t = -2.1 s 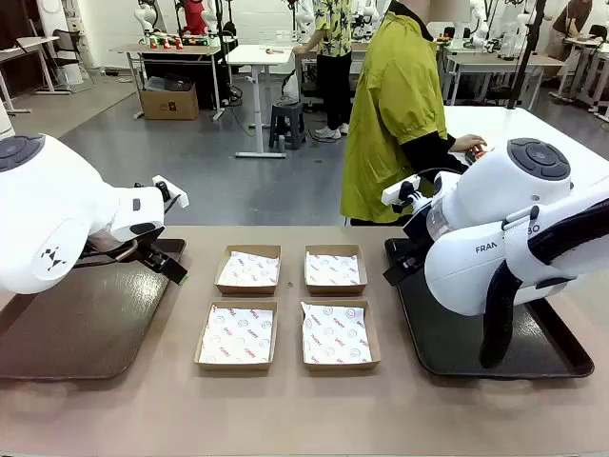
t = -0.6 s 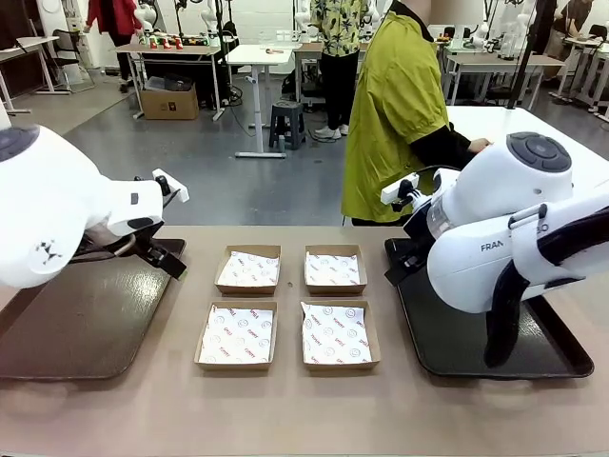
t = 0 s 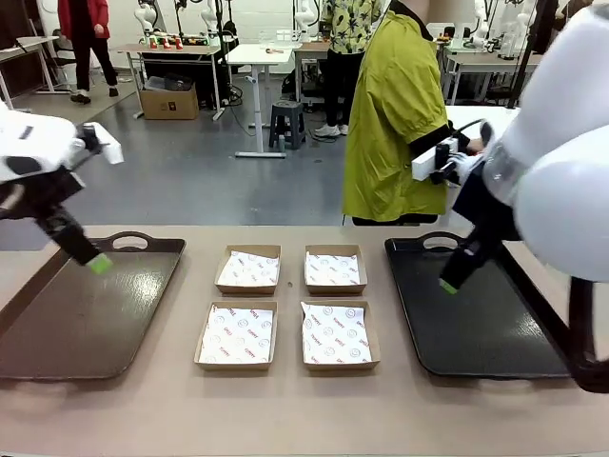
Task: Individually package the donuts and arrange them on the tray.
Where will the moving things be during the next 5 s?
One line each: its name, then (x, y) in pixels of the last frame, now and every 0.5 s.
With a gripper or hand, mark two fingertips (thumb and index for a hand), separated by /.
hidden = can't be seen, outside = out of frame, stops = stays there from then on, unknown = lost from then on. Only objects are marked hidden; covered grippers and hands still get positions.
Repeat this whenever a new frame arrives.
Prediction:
yellow frosted donut: hidden hidden hidden hidden (353, 153) (300, 154) (276, 161) (272, 170) (259, 178) (247, 184) (245, 185)
red glazed donut: hidden (468, 146) (442, 148) (415, 149) (388, 151) (340, 156) (319, 165) (319, 174) (311, 180) (301, 184) (298, 186)
dark donut with white sprinkles: hidden hidden hidden hidden (375, 166) (302, 168) (264, 177) (257, 189) (249, 200) (241, 207) (238, 209)
chocolate donut with golden sprinkles: hidden hidden hidden hidden (411, 163) (345, 170) (312, 182) (311, 194) (308, 202) (302, 208) (299, 210)
small black serving tray: hidden hidden hidden hidden (387, 166) (323, 170) (291, 179) (287, 190) (281, 198) (273, 203) (269, 205)
hand on the left: (480, 149)/(488, 149) outside outside outside (336, 160)/(329, 168) (271, 159)/(264, 166) (239, 164)/(232, 170) (230, 175)/(222, 181) (215, 185)/(206, 193) (202, 192)/(194, 201) (199, 194)/(191, 202)
hand on the right: outside outside outside outside (419, 156)/(429, 160) (368, 168)/(379, 172) (345, 181)/(356, 187) (348, 190)/(361, 197) (345, 196)/(358, 202) (338, 202)/(350, 206) (335, 204)/(347, 208)
robot's left gripper: (107, 267)/(83, 237) (109, 267)/(85, 237) (111, 253)/(95, 248) (37, 221)/(63, 258) outside/(3, 243) outside outside stops
robot's right gripper: (480, 252)/(445, 285) (477, 253)/(442, 287) (463, 245)/(429, 253) (512, 234)/(515, 198) (577, 241)/outside (556, 251)/(581, 196) (539, 263)/(554, 208) (543, 261)/(560, 206) stops

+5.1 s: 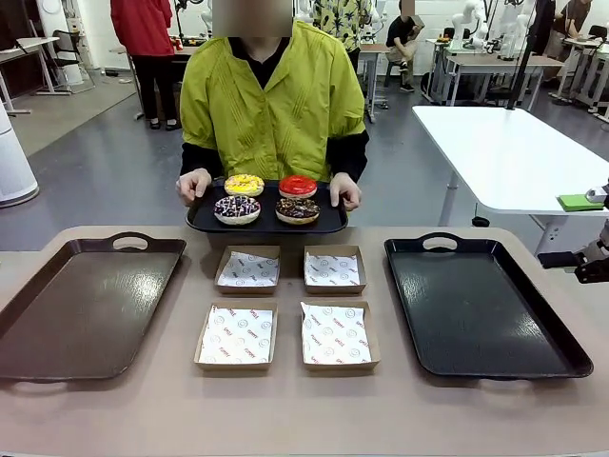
yellow frosted donut: (245, 186) (265, 178) (274, 174) (277, 171) (279, 170) (280, 169) stops
red glazed donut: (298, 187) (317, 180) (325, 176) (326, 174) (327, 172) stops
dark donut with white sprinkles: (237, 209) (260, 200) (270, 195) (272, 192) (276, 189) stops
chocolate donut with golden sprinkles: (298, 210) (318, 202) (326, 197) (327, 194) (329, 191) stops
small black serving tray: (268, 206) (290, 198) (299, 194) (301, 191) (304, 189) stops
hand on the left: (199, 194)/(190, 203) (224, 185)/(215, 192) (235, 181)/(227, 188) (238, 180)/(230, 186) (241, 179)/(232, 185) (243, 179)/(234, 184) (244, 178)/(235, 183) stops
hand on the right: (335, 205)/(346, 208) (351, 197)/(364, 202) (357, 193)/(369, 197) (359, 189)/(371, 195) (364, 186)/(373, 193) stops
robot's left gripper: outside outside outside/(1, 263) (138, 156)/(112, 194) (205, 219)/(163, 227) (227, 251)/(186, 253) (232, 254)/(191, 255) (231, 253)/(190, 255) (232, 257)/(192, 258) (242, 267)/(203, 266) (232, 267)/(223, 267)

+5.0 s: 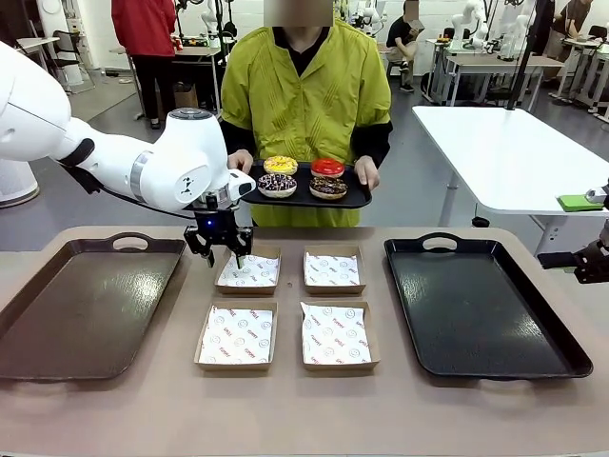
paper-lined cardboard box: (249, 269) (252, 269) (255, 269) (253, 245) (248, 228) (250, 227) (250, 228) (250, 228) (249, 230) stops
yellow frosted donut: (281, 166) (282, 166) (282, 167) (282, 163) (283, 163) (281, 161) (271, 163) (265, 186) (259, 214) (255, 231) (251, 230)
red glazed donut: (327, 169) (328, 169) (329, 169) (329, 166) (332, 166) (333, 168) (333, 169) (336, 170) (340, 171) (336, 173) (324, 174)
dark donut with white sprinkles: (277, 186) (278, 186) (279, 186) (277, 184) (279, 184) (281, 187) (282, 191) (286, 192) (291, 193) (287, 194) (275, 195)
chocolate donut with golden sprinkles: (328, 188) (329, 188) (330, 188) (329, 186) (332, 186) (334, 190) (335, 192) (338, 193) (343, 193) (339, 194) (327, 195)
small black serving tray: (304, 185) (304, 185) (305, 185) (305, 183) (306, 183) (308, 185) (309, 187) (313, 188) (317, 189) (313, 190) (300, 192)
hand on the left: (245, 173)/(236, 179) (246, 172)/(237, 179) (247, 171)/(238, 178) (245, 170)/(236, 176) (273, 157)/(276, 159) (284, 159)/(294, 162) (275, 160)/(290, 164) (267, 159)/(275, 165) (260, 158)/(258, 167) (251, 167)/(243, 176) (240, 183)/(232, 187)
hand on the right: (364, 183)/(372, 189) (364, 185)/(373, 189) (364, 186)/(374, 189) (364, 185)/(374, 188) (367, 185)/(376, 188) (368, 187)/(378, 189) (369, 188)/(379, 190) (372, 189)/(382, 190) (376, 189)/(386, 190) (372, 190)/(382, 191) (360, 191)/(370, 192)
robot's left gripper: (232, 267)/(223, 267) (233, 266)/(223, 265) (229, 262)/(229, 262) (226, 236)/(226, 236) (217, 214)/(217, 214) stops

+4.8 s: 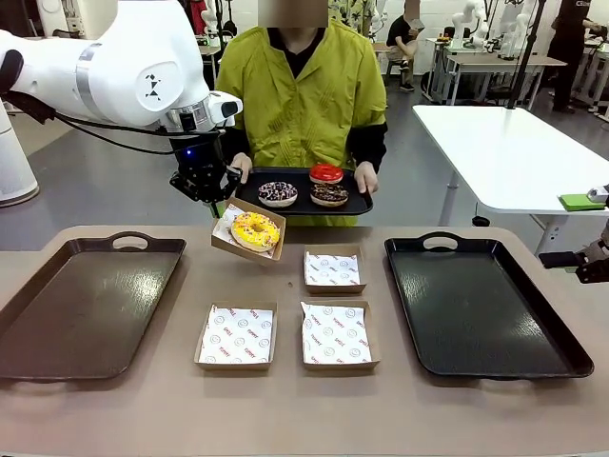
paper-lined cardboard box: (248, 230) (238, 226) (187, 222) (124, 239) (113, 248) (113, 249) (112, 251) (117, 253) (123, 255) (130, 256) (137, 258)
yellow frosted donut: (255, 231) (246, 227) (195, 225) (133, 240) (123, 250) (123, 251) (121, 253) (126, 254) (132, 256) (138, 257) (144, 259)
dark donut with white sprinkles: (277, 194) (271, 196) (271, 194) (277, 189) (280, 183) stops
chocolate donut with golden sprinkles: (329, 195) (324, 195) (323, 193) (329, 189) (331, 184) stops
hand on the right: (363, 191)/(372, 192) (356, 191)/(366, 192) (357, 189)/(366, 190) (363, 184)/(373, 187) (367, 178)/(375, 183) stops
robot's left gripper: (220, 215)/(219, 215) (219, 215)/(219, 215) (159, 201)/(159, 201) (88, 225)/(87, 225) (80, 239)/(80, 239) (81, 239)/(80, 239) (81, 240)/(81, 240) (82, 243)/(81, 243) (90, 243)/(90, 243) (103, 244)/(102, 244) (110, 247)/(110, 247)
robot's right gripper: (543, 261)/(560, 206) (543, 261)/(559, 206) (494, 226)/(481, 179) (423, 222)/(391, 191) (402, 225)/(368, 199) (403, 225)/(368, 199) (400, 228)/(364, 205) (388, 238)/(348, 227) (381, 247)/(342, 241) (378, 255)/(339, 248) (374, 258)/(336, 251)

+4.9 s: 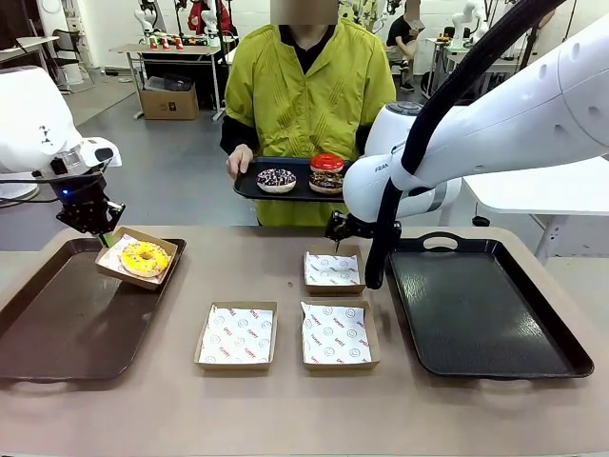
paper-lined cardboard box: (335, 269) (335, 269) (335, 269) (332, 270) (327, 270) (332, 243) (338, 216) (343, 202) (347, 207) stops
red glazed donut: (326, 164) (327, 165) (328, 165) (328, 165) (328, 165) (328, 163) (328, 162) (327, 162) (326, 163) (325, 160) (324, 151)
hand on the left: (243, 171)/(234, 177) (243, 172)/(235, 178) (244, 172)/(235, 179) (245, 172)/(235, 179) (245, 172)/(236, 178) (244, 170)/(235, 177) (243, 167)/(234, 176) (270, 156)/(268, 159) (320, 152)/(332, 150) (328, 160)/(342, 159) (327, 150)/(344, 146)
robot's left gripper: (109, 246)/(109, 246) (112, 247)/(112, 247) (124, 246)/(99, 247) (128, 244)/(93, 246) (130, 242)/(91, 245) (130, 233)/(92, 242) (58, 191)/(34, 227) outside outside stops
robot's right gripper: (375, 258)/(337, 250) (376, 263)/(338, 256) (367, 270)/(344, 267) (365, 271)/(346, 269) (355, 271)/(355, 271) (345, 261)/(345, 261) (361, 213)/(361, 213) (379, 198)/(379, 198) (382, 204)/(381, 204) stops

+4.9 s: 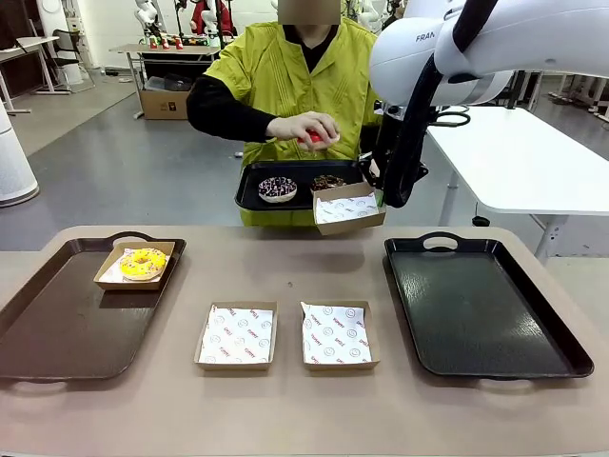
paper-lined cardboard box: (348, 208) (348, 208) (348, 210) (360, 209) (375, 208) (389, 207) (412, 220) (436, 236) (446, 243) stops
red glazed donut: (318, 139) (348, 199) (350, 205) (359, 206) (370, 206) (380, 206) (402, 219) (426, 236) (436, 243) stops
dark donut with white sprinkles: (277, 189) (282, 192) (279, 193) (271, 193) (261, 192) (251, 192) (259, 189) (272, 187) (279, 185) (282, 183) (285, 182)
chocolate donut with golden sprinkles: (328, 186) (332, 187) (330, 187) (322, 188) (314, 189) (305, 191) (313, 190) (325, 187) (332, 186) (335, 185) (337, 184)
small black serving tray: (304, 185) (307, 187) (306, 188) (298, 189) (288, 189) (279, 189) (287, 188) (299, 186) (306, 184) (309, 183) (311, 182)
hand on the left: (322, 139)/(338, 134) (350, 194)/(368, 194) (333, 178)/(351, 172) (298, 176)/(310, 172) (260, 178)/(262, 178) (221, 180)/(215, 184) (223, 178)/(216, 184) (236, 175)/(228, 181) (243, 173)/(235, 179) (246, 172)/(238, 178) (248, 170)/(241, 177)
hand on the right: (366, 174)/(376, 177) (368, 175)/(377, 178) (366, 176)/(375, 180) (360, 179)/(369, 183) (352, 182)/(361, 187) (345, 186)/(354, 191) (352, 185)/(361, 191) (363, 183)/(372, 188) (369, 181)/(377, 187) stops
robot's left gripper: outside outside outside outside outside (9, 186)/outside (80, 174)/(44, 209) (162, 231)/(114, 247) (195, 254)/(147, 263) (211, 278)/(165, 283) (210, 272)/(163, 278)
robot's right gripper: (382, 204)/(381, 204) (382, 204)/(381, 204) (382, 204)/(381, 204) (382, 204)/(381, 204) (382, 204)/(381, 204) (410, 199)/(409, 199) (494, 209)/(494, 209) (485, 233)/(484, 233) (476, 238)/(476, 238) stops

